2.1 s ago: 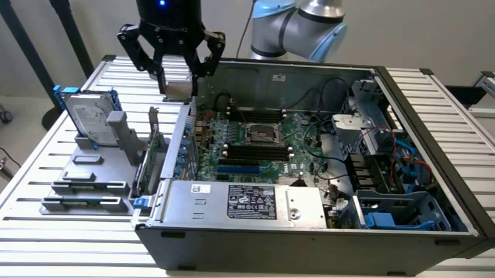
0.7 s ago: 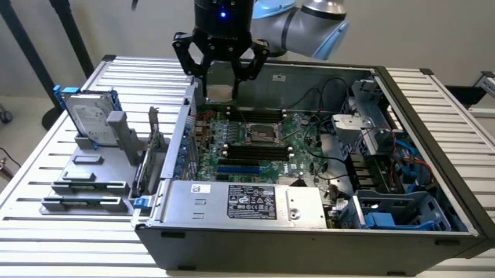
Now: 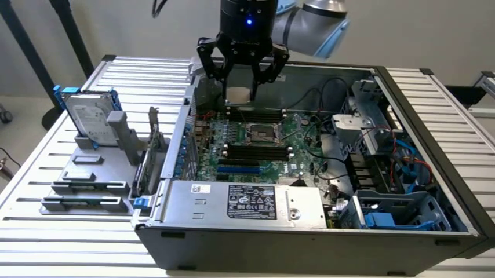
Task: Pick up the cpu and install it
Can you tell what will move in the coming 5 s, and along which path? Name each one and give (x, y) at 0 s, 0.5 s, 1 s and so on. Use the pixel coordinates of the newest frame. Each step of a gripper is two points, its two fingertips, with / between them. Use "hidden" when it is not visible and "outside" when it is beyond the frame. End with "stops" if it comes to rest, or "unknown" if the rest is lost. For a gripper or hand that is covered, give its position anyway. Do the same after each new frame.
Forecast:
silver square cpu: (238, 96) (248, 97) (256, 98) (259, 99) (262, 99) (263, 100) (262, 100) (262, 101) (262, 103) (264, 105) (265, 106)
gripper: (250, 98)/(226, 96) (261, 99)/(238, 98) (268, 100)/(245, 99) (271, 101)/(249, 99) (273, 101)/(251, 100) (273, 101)/(252, 100) (272, 102)/(252, 100) (272, 102)/(252, 101) (272, 105)/(252, 103) (275, 108)/(255, 106) (275, 108)/(255, 107)

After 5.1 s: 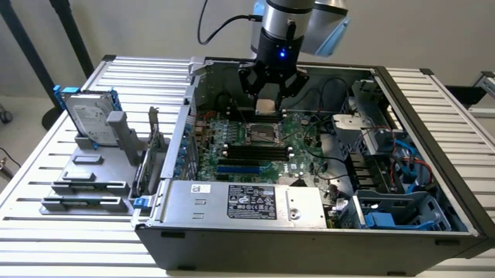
silver square cpu: (265, 107) (265, 107) (265, 107) (265, 108) (265, 109) (265, 111) (265, 112) (265, 113) (265, 115) (265, 117) (265, 119)
gripper: (275, 108)/(255, 107) (275, 108)/(255, 107) (275, 108)/(255, 107) (275, 109)/(255, 107) (275, 111)/(256, 108) (275, 113)/(256, 109) (275, 115)/(256, 110) (275, 117)/(257, 111) (275, 120)/(258, 112) (275, 122)/(258, 114) (274, 125)/(259, 116)

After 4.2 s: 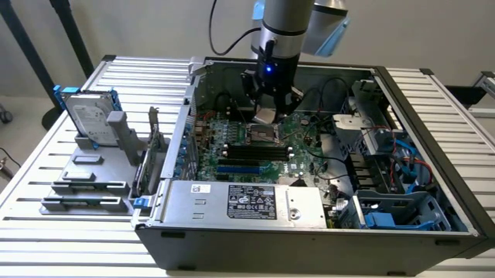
gripper: (275, 121)/(258, 113) (274, 123)/(259, 115) (274, 126)/(259, 116) (274, 128)/(260, 118) (274, 130)/(261, 119) (273, 131)/(262, 119) (273, 131)/(263, 119) stops

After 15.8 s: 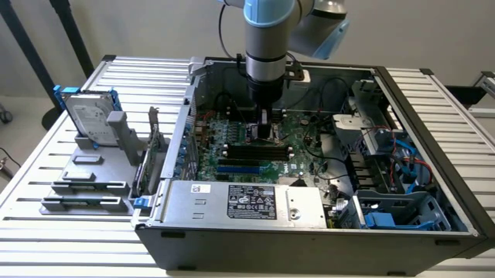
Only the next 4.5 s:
gripper: (263, 140)/(263, 125) (263, 137)/(263, 122) (261, 135)/(261, 119) (254, 132)/(254, 118) (248, 129)/(248, 121) (244, 126)/(244, 124) stops

